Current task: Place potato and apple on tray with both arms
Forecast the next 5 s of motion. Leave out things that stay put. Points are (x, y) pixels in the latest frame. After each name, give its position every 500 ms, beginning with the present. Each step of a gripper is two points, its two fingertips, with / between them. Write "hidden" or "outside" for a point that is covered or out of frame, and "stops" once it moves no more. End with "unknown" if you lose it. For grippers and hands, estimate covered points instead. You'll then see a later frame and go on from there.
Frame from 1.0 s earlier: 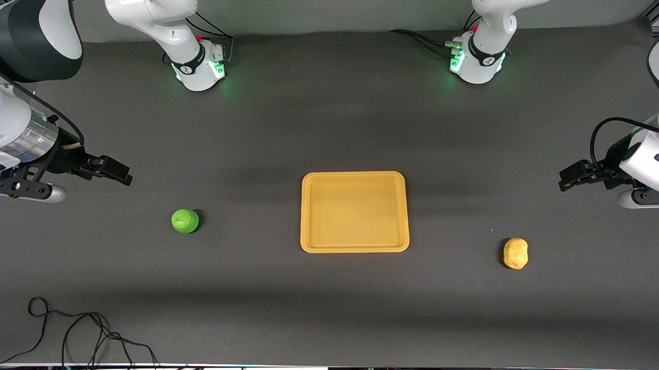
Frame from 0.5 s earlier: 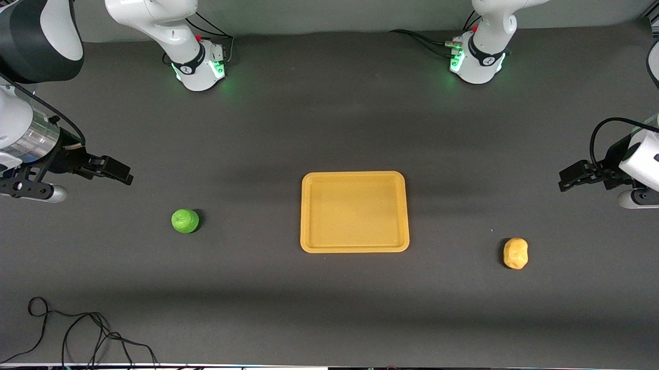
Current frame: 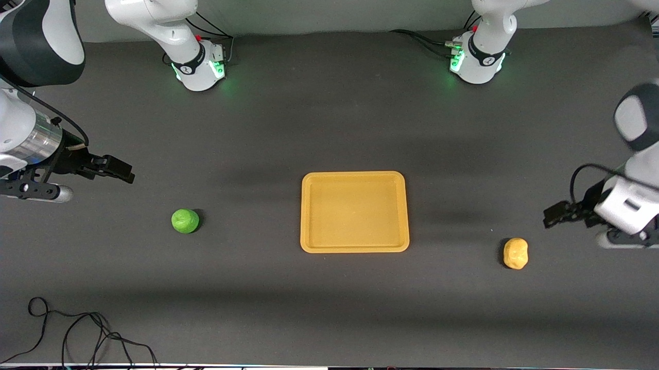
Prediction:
green apple: (185, 221) (185, 221) (186, 221) (187, 222) (190, 225) (190, 225) (211, 222) (270, 220) (329, 219) (339, 218) (343, 217)
yellow potato: (516, 253) (516, 253) (512, 250) (507, 248) (485, 239) hidden hidden hidden (391, 216) stops
robot's left gripper: (547, 224)/(585, 223) (515, 255)/(546, 256) (503, 253)/(530, 255) (506, 253)/(524, 254) (441, 232)/(460, 231) (387, 216)/(404, 214) (380, 216)/(405, 214) (441, 228)/(474, 226) (542, 191)/(584, 191) (556, 176)/(599, 176) (560, 175)/(603, 176)
robot's right gripper: (96, 176)/(131, 180) (109, 185)/(144, 187) (154, 208)/(183, 208) (175, 213)/(201, 214) (178, 216)/(203, 217) (180, 220)/(199, 222) (200, 212)/(220, 217) (274, 209)/(294, 215) (326, 210)/(343, 217) (341, 206)/(357, 214) (333, 210)/(357, 222)

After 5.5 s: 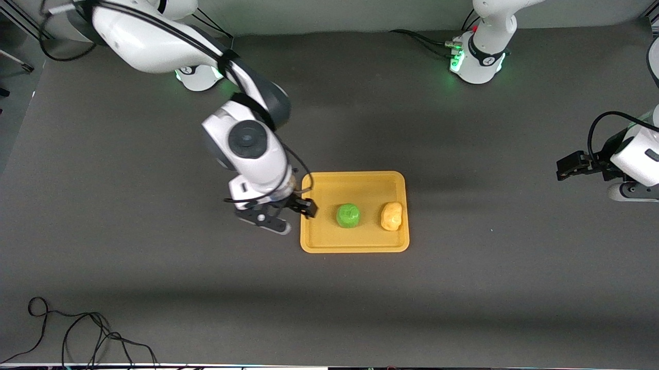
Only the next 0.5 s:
robot's right gripper: (278, 205)/(307, 216) (177, 209)/(210, 214)

